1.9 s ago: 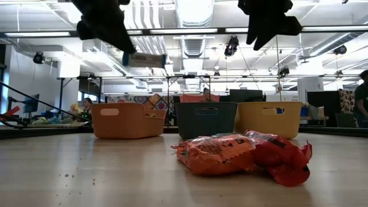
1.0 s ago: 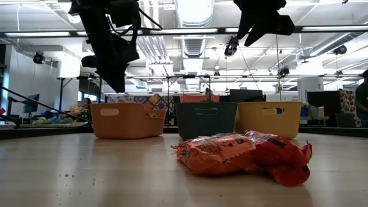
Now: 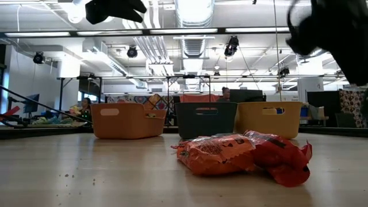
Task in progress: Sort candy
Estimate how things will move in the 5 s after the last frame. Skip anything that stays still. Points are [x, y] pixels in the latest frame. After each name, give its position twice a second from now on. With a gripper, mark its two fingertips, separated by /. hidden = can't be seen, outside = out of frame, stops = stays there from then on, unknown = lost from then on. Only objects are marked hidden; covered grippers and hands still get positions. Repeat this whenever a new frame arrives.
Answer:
blue and white candy bar: hidden hidden hidden [358, 147] [358, 147] [358, 146] [332, 110] [299, 66] [273, 30] [246, 41] [244, 73]
robot's left gripper: [142, 19]/[145, 12] [143, 22]/[146, 15] [142, 22]/[146, 16] [143, 22]/[146, 16] [143, 21]/[147, 14] [144, 20]/[147, 13] [149, 11]/[152, 5] outside outside outside [214, 2]/outside
robot's right gripper: [359, 82]/[366, 83] outside outside [362, 101]/[362, 101] outside/[355, 127] outside outside [309, 69]/[309, 69] [274, 26]/[274, 26] outside [248, 6]/[248, 6]

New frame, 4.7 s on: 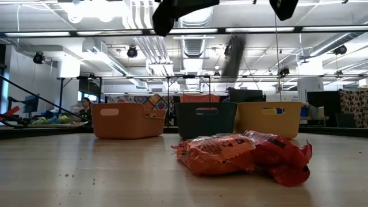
blue and white candy bar: [234, 56] [251, 85] [268, 113] [285, 141] [293, 141] [303, 133] [299, 121] hidden hidden hidden hidden
robot's left gripper: outside [202, 3]/outside outside outside outside outside outside outside outside outside outside
robot's right gripper: outside [267, 40]/[267, 41] [293, 109]/[297, 110] [282, 120]/[298, 124] [290, 149]/[307, 149] [320, 150]/[320, 150] [286, 81]/[286, 82] outside outside outside outside

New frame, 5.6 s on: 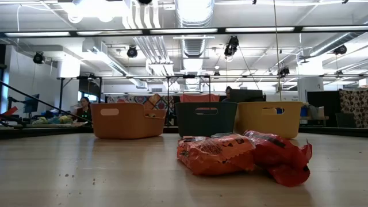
small orange candy packet: [197, 144] [197, 144] [197, 144] [197, 144] [197, 144] [197, 145] [195, 141] [189, 120] [183, 52] [186, 35] [166, 20]
robot's left gripper: outside [138, 81]/[138, 81] [134, 87]/[139, 86] [153, 38]/[156, 30] outside outside outside outside outside outside outside
robot's right gripper: outside outside [219, 28]/[233, 40] [236, 74]/[254, 85] [206, 103]/[227, 113] [189, 105]/[208, 113] [193, 145]/[210, 148] [195, 132]/[196, 132] [181, 52]/[181, 52] [186, 40]/[187, 40] [168, 21]/[168, 21]

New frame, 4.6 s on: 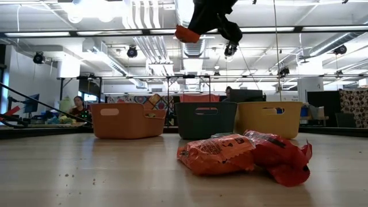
small orange candy packet: [187, 35] [160, 17] [158, 12] [158, 13] [163, 10] [197, 42] [230, 73] [251, 93] hidden hidden hidden
robot's left gripper: outside outside outside outside outside outside outside outside [134, 2]/[134, 2] [106, 47]/[106, 47] [165, 80]/[165, 80]
robot's right gripper: [187, 39]/[187, 39] [163, 20]/[164, 21] [159, 14]/[159, 14] [157, 14]/[157, 14] [161, 10]/[161, 11] [172, 10]/[172, 10] [243, 78]/[243, 78] [250, 88]/[255, 89] [241, 58]/[247, 65] [243, 28]/[248, 38] [244, 33]/[248, 41]

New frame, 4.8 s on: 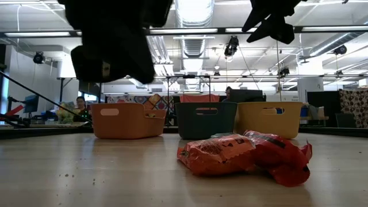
orange candy packet with black print: [217, 155] [217, 155] [217, 155] [214, 152] [211, 148] [205, 100] [191, 34] [169, 20] [165, 27] [166, 28] [169, 24]
robot's left gripper: [145, 76]/[145, 76] [194, 70]/[200, 57] [221, 96]/[231, 87] [197, 134]/[204, 130] [190, 152]/[196, 148] [188, 131]/[188, 131] [182, 38]/[182, 38] [155, 26]/[155, 26] [154, 32]/[154, 32] [156, 34]/[156, 34] [158, 35]/[158, 35]
robot's right gripper: [244, 32]/[248, 40] [243, 33]/[247, 41] [244, 32]/[248, 41] [245, 30]/[249, 39] [245, 30]/[249, 39] [239, 29]/[243, 37] [214, 18]/[217, 26] [207, 12]/[210, 20] [208, 12]/[211, 20] [208, 12]/[211, 20] [208, 9]/[211, 17]

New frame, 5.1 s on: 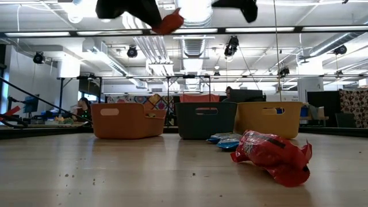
orange candy packet with black print: [169, 24] hidden hidden hidden hidden hidden hidden [254, 75] hidden hidden hidden
robot's left gripper: [159, 29]/[159, 29] outside outside outside outside outside outside outside [174, 15]/[175, 8] [182, 66]/[186, 60] [211, 98]/[229, 94]
robot's right gripper: outside/[211, 7] outside outside outside outside outside outside [264, 82]/[264, 82] [261, 80]/[269, 82] [253, 66]/[262, 70] [254, 66]/[262, 70]

